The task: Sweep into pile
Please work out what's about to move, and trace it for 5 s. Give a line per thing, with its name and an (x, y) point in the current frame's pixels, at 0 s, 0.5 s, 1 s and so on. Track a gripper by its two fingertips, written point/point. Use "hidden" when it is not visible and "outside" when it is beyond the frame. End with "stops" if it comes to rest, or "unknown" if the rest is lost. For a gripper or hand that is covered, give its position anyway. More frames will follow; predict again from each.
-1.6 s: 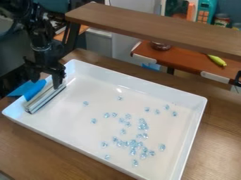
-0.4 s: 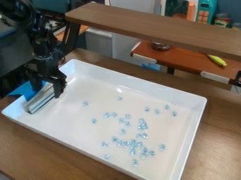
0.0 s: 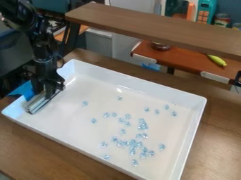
silver metal bar: (45, 98) (52, 103) (63, 109) (80, 118) (99, 128) (121, 139) (136, 140) (99, 107) (71, 86) (89, 94) (104, 100)
blue glass beads: (133, 132) (133, 132) (133, 132) (133, 132) (135, 133) (138, 135) (140, 136) stops
black robot gripper: (37, 94)/(49, 98) (46, 98)/(57, 103) (58, 105)/(69, 109) (76, 113)/(86, 118) (95, 123)/(106, 127) (117, 133)/(128, 138) (128, 133)/(141, 138) (91, 102)/(103, 106) (63, 84)/(73, 87) (82, 91)/(92, 94) (98, 96)/(108, 100)

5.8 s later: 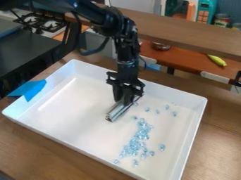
silver metal bar: (124, 106) (138, 117) (152, 129) (129, 105) (129, 100) (136, 105) (141, 109) (133, 110) (118, 108) (102, 107) (96, 115)
blue glass beads: (140, 138) (143, 142) (146, 145) stops
black robot gripper: (117, 102)/(127, 106) (131, 113)/(140, 118) (144, 125)/(153, 131) (120, 101)/(129, 107) (122, 97)/(130, 103) (130, 101)/(137, 107) (134, 105)/(141, 112) (127, 106)/(134, 112) (112, 104)/(120, 110) (97, 103)/(107, 108) (92, 112)/(103, 117)

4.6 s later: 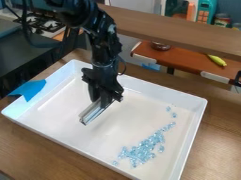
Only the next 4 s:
silver metal bar: (99, 106) (96, 119) (99, 135) (111, 148) (123, 155) (126, 153) (97, 128) (68, 104) (50, 89)
blue glass beads: (146, 146) (146, 146) (145, 147) (144, 150) (145, 151) (150, 153) (151, 153) stops
black robot gripper: (94, 102)/(104, 108) (92, 115)/(103, 120) (96, 130)/(107, 135) (108, 141)/(119, 147) (119, 147)/(131, 152) (121, 146)/(134, 150) (90, 123)/(102, 127) (59, 100)/(71, 103) (41, 86)/(52, 89)

